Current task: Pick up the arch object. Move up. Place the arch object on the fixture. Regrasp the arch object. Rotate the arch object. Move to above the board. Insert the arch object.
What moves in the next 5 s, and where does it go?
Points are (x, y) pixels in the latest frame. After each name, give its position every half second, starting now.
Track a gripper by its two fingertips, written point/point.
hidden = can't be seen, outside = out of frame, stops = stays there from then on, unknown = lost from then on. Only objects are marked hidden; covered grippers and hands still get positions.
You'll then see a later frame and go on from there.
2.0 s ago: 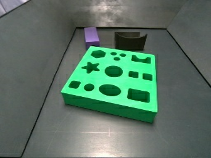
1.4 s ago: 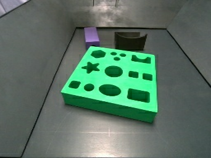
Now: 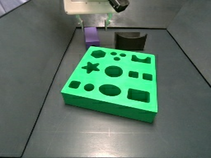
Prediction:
gripper: (105, 31)/(86, 32) (104, 33)/(85, 34) (107, 34)/(88, 36) (107, 36)/(88, 38) (103, 40)/(84, 41) (98, 43)/(80, 45) (101, 43)/(83, 44) (97, 44)/(86, 44) (96, 44)/(88, 44) (95, 45)/(86, 45) (94, 42)/(86, 42)

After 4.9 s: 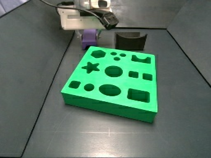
purple arch block: (89, 39) (89, 30) (89, 22) (88, 14) (87, 6) (89, 0) (98, 0) (107, 0) (114, 1) (124, 3) (132, 6)
gripper: (94, 44)/(86, 44) (94, 35)/(86, 36) (94, 29)/(86, 30) (94, 21)/(85, 21) (93, 11)/(84, 11) (98, 2)/(87, 2) outside/(96, 0) outside (120, 2)/(109, 3) (132, 7)/(121, 8) (142, 7)/(131, 7)

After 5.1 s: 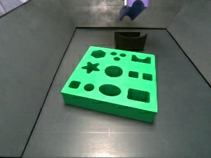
purple arch block: (134, 7) (133, 8) (132, 26) (131, 33) stops
gripper: (142, 7)/(131, 7) (141, 7)/(130, 7) (139, 25)/(129, 25) (138, 33)/(128, 33) (146, 29)/(123, 29) (150, 10)/(125, 8) outside outside outside outside outside

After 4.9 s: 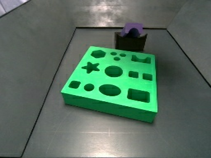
gripper: outside outside outside outside outside outside outside outside outside (146, 11)/(123, 10) (144, 27)/(123, 26)

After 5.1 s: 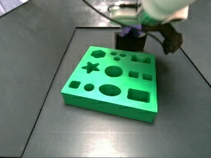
purple arch block: (132, 33) (128, 27) (123, 10) (116, 0) (107, 0) (97, 0) (96, 0) (98, 0) (97, 3) (94, 5) (94, 5)
gripper: (144, 29)/(123, 29) (135, 26)/(126, 26) (128, 9)/(119, 9) outside outside outside outside outside outside outside outside

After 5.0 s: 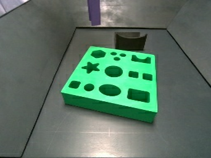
purple arch block: (94, 5) (93, 5) (93, 5) (93, 5) (93, 5) (93, 5) (91, 8) (92, 22) (93, 30) stops
gripper: outside outside outside outside outside outside outside (88, 13)/(98, 13) (89, 21)/(99, 21) (89, 21)/(99, 21) (84, 21)/(105, 21)

